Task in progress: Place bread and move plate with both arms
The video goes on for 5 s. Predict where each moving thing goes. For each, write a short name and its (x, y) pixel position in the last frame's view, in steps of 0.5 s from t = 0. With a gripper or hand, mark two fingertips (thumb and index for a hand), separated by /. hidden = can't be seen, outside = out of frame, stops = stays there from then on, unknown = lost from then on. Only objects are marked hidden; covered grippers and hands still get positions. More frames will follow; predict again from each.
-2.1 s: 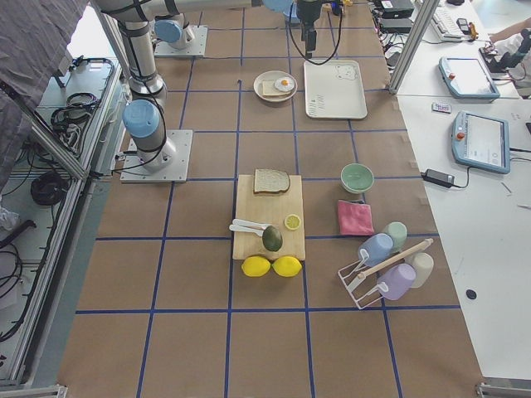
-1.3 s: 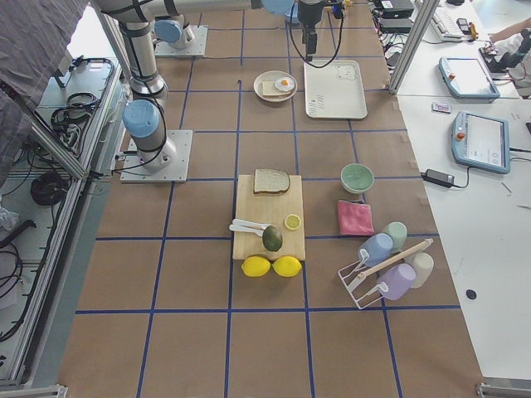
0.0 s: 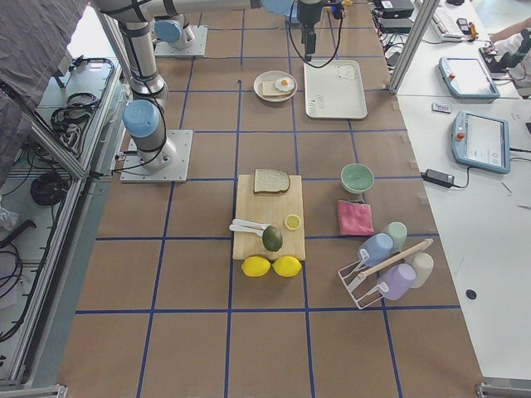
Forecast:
robot's right gripper: (305, 45)/(308, 61) (305, 45)/(308, 62) (305, 46)/(308, 62) (295, 72)/(297, 86) (284, 127)/(282, 140) (270, 152)/(267, 165) (264, 163)/(262, 174) (261, 170)/(259, 178) (260, 172)/(259, 177) (260, 173)/(259, 174) (263, 166)/(262, 167)

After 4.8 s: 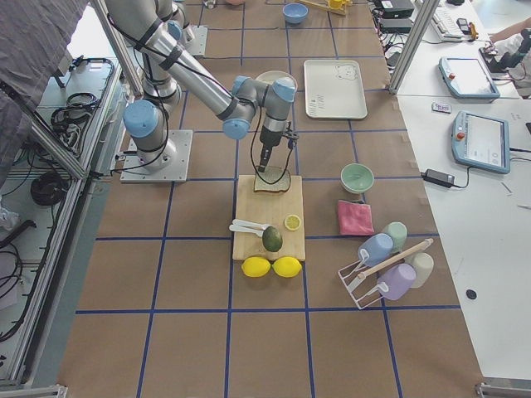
top bread slice: (272, 179) (277, 172) (283, 136) (288, 96) (288, 82) (285, 83) (282, 83) stops
white paper sheet: hidden hidden hidden hidden hidden hidden hidden hidden hidden (30, 259) (63, 162)
robot's right gripper: (261, 171)/(260, 172) (268, 158)/(268, 159) (285, 117)/(285, 118) (281, 84)/(281, 85) (276, 71)/(276, 71) (275, 72)/(274, 73) (271, 74)/(270, 75) (268, 74)/(267, 75) (268, 73)/(267, 75) (273, 69)/(268, 75) (288, 63)/(280, 74)

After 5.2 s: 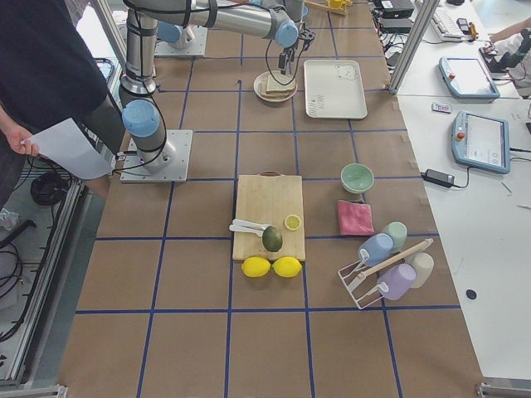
top bread slice: (280, 82) (280, 82) (280, 82) (280, 82) (280, 81) (280, 81) (280, 80) (285, 78) (300, 69) (320, 67) (333, 71)
round cream plate with food: (275, 86) (275, 86) (275, 86) (275, 86) (275, 86) (275, 85) (275, 85) (279, 82) (294, 73) (314, 71) (326, 75)
person's hand: (34, 138)/(35, 154) (53, 97)/(52, 107) (72, 56)/(69, 61) (87, 22)/(82, 23) outside outside outside outside outside outside outside
robot's left gripper: outside outside (273, 15)/(276, 25) (269, 43)/(272, 53) (269, 60)/(273, 68) (271, 69)/(273, 74) (271, 74)/(272, 74) (275, 69)/(275, 69) (290, 60)/(290, 60) (312, 56)/(312, 57) (322, 63)/(322, 63)
robot's right gripper: (295, 62)/(287, 75) (300, 57)/(300, 72) (288, 46)/(292, 61) (289, 47)/(293, 62) (291, 50)/(294, 66) stops

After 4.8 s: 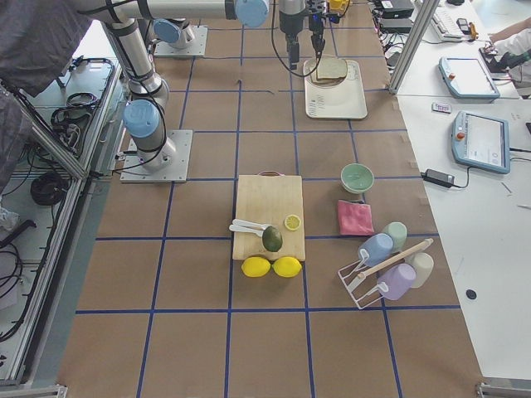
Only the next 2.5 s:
round cream plate with food: (325, 72) (328, 79) (329, 83) stops
robot's left gripper: (319, 60)/(320, 60) (322, 66)/(322, 66) (321, 65)/(323, 67) (313, 45)/(320, 50) (293, 18)/(300, 25) outside/(281, 5)

